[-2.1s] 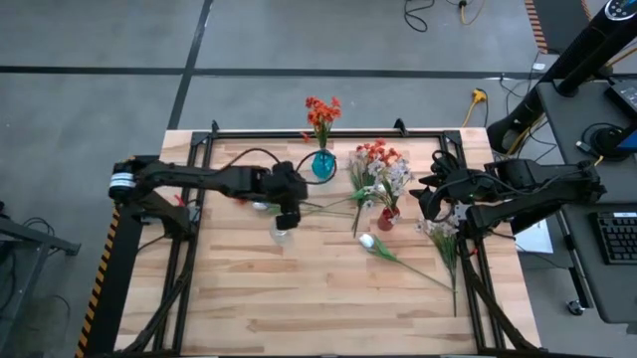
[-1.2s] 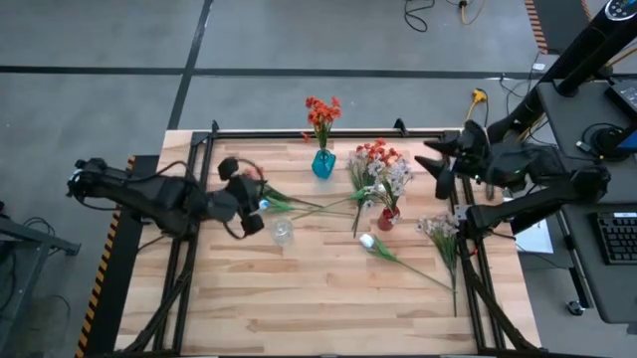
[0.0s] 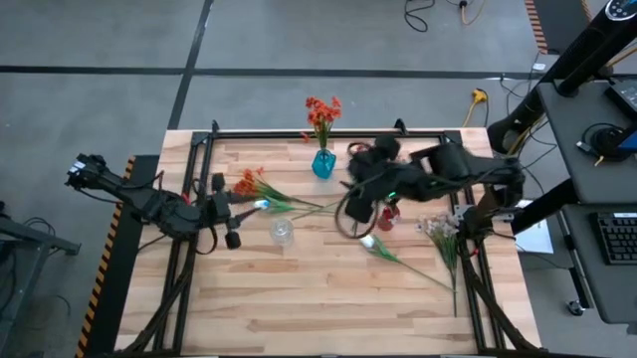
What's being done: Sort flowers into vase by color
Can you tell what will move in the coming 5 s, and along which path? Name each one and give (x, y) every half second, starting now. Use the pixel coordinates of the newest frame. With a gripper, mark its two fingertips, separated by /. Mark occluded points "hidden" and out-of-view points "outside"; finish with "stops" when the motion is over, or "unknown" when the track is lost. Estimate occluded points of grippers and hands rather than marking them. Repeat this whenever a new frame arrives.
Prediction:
robot's left gripper: (259, 200)/(261, 208) (303, 210)/(304, 218) (333, 213)/(332, 220) (334, 212)/(333, 218) (332, 211)/(331, 218) (329, 208)/(327, 220) (331, 205)/(329, 217) (330, 201)/(329, 214) (332, 206)/(331, 218) (331, 210)/(331, 220) (330, 211)/(330, 218)
robot's right gripper: (342, 184)/(350, 167) (372, 192)/(381, 173) (379, 195)/(386, 175) (377, 199)/(385, 179) stops

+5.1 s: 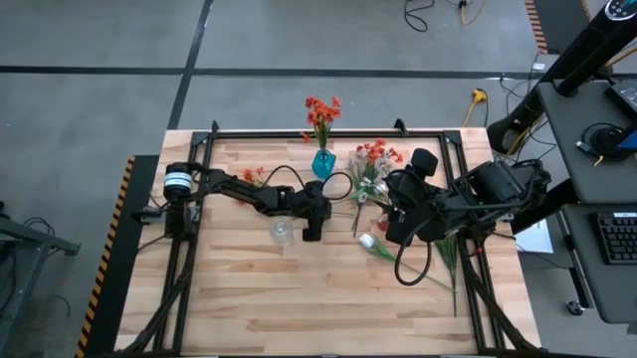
blue and white tulip: (297, 209) (297, 209) (298, 208) (296, 206) (294, 205) (286, 210) (281, 216) (281, 221) (282, 224) (286, 223) (288, 222)
robot's left gripper: (330, 212)/(329, 217) (330, 210)/(330, 215) (330, 213)/(330, 215) (329, 211)/(329, 211) (325, 205)/(325, 205) (311, 193)/(311, 193) (307, 232)/(307, 232) (307, 248)/(307, 248) (296, 238)/(296, 238) (303, 232)/(303, 232) (306, 232)/(306, 232)
robot's right gripper: (376, 201)/(383, 182) (377, 204)/(383, 184) (377, 204)/(383, 185) (377, 204)/(383, 185) (378, 207)/(384, 187) (381, 205)/(387, 185) (377, 206)/(384, 188) (356, 237)/(361, 218) (325, 258)/(326, 235) (297, 240)/(299, 215) (288, 234)/(289, 219)

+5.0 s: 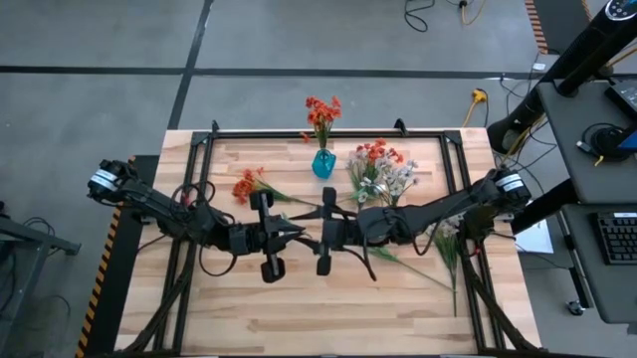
blue and white tulip: (288, 222) (299, 219) (310, 216) (320, 212) (324, 206) (318, 201) (305, 193) (296, 193) (290, 191) (291, 189) (302, 178)
robot's left gripper: (306, 232)/(306, 232) (307, 228)/(307, 229) (303, 214)/(307, 230) (292, 216)/(299, 235) (292, 233)/(295, 252) (300, 238)/(299, 256) (295, 238)/(294, 257) (296, 236)/(295, 255) (306, 240)/(306, 254) (305, 245)/(305, 245) (303, 232)/(303, 232)
robot's right gripper: (288, 234)/(289, 219) (288, 226)/(288, 226) (303, 220)/(303, 220) (322, 210)/(322, 209) (319, 206)/(319, 206) (311, 215)/(311, 215) (299, 200)/(299, 200) (291, 204)/(291, 204) (286, 205)/(286, 205) (287, 204)/(286, 204) (294, 198)/(288, 200)

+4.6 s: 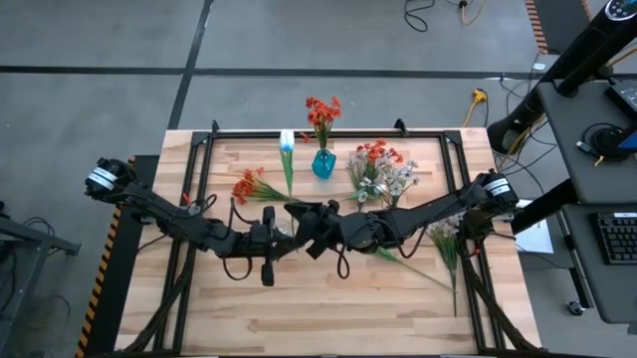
blue and white tulip: (291, 189) (305, 176) (313, 167) (333, 153) (335, 153) (331, 156) (327, 159) (327, 164) (326, 169) (322, 178) (296, 201)
robot's left gripper: (305, 244)/(305, 244) (301, 228)/(301, 228) (298, 203)/(298, 203) (296, 189)/(296, 189) (281, 181)/(281, 181) (270, 185)/(270, 185) (278, 192)/(278, 192) (279, 193)/(279, 193) (284, 197)/(285, 203) (273, 201)/(277, 216) (252, 185)/(257, 198)
robot's right gripper: (288, 203)/(286, 204) (298, 192)/(292, 193) (315, 173)/(312, 170) (325, 157)/(333, 144) (315, 208)/(316, 191) (311, 175)/(313, 163) (298, 178)/(301, 165) (291, 176)/(293, 168) (293, 178)/(293, 178) (308, 184)/(308, 184) (289, 211)/(289, 211)

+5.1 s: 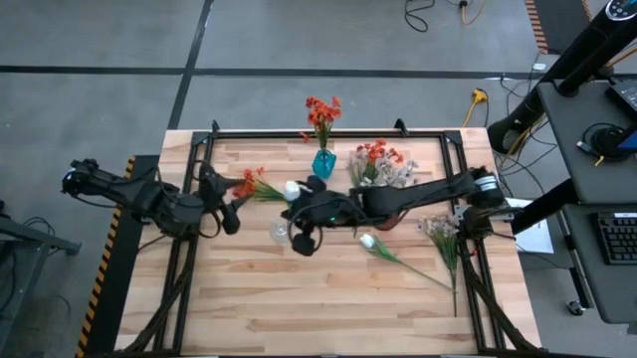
blue and white tulip: (290, 207) (273, 214) (271, 215) (260, 216) (254, 218) stops
robot's left gripper: (246, 181)/(252, 193) (241, 178)/(247, 189) (241, 178)/(247, 189) (244, 184)/(249, 196) (234, 184)/(240, 195) (221, 182)/(229, 191) (209, 162)/(217, 171) (210, 160)/(218, 169) (220, 156)/(227, 167) stops
robot's right gripper: (282, 214)/(282, 214) (267, 216)/(267, 216) (268, 216)/(268, 216) (269, 218)/(271, 212) (277, 219)/(281, 207) (306, 221)/(309, 209) (337, 257)/(337, 243) (372, 302)/(372, 287) (380, 278)/(379, 262) (382, 266)/(382, 250) (385, 263)/(385, 247)

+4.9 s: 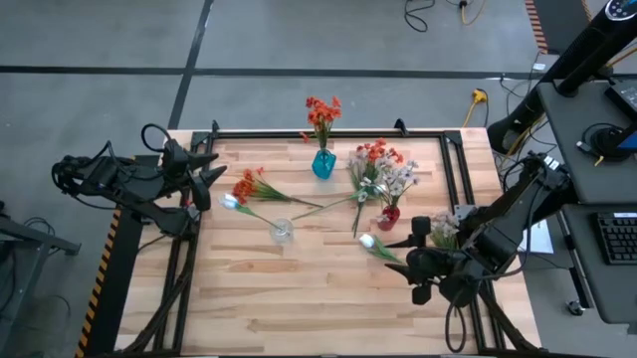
bunch of small white flowers: (445, 252) (445, 252) (445, 252) (445, 252) (445, 252) (445, 252) (445, 252) (445, 252) (442, 252) (435, 254) (430, 256)
robot's right gripper: (385, 263)/(385, 247) (383, 265)/(384, 249) (400, 278)/(403, 265) (425, 259)/(435, 250) (433, 257)/(446, 251) (435, 266)/(451, 263) (444, 270)/(458, 266) (445, 257)/(457, 254) (442, 255)/(447, 254) (432, 257)/(434, 256) (428, 259)/(440, 255)

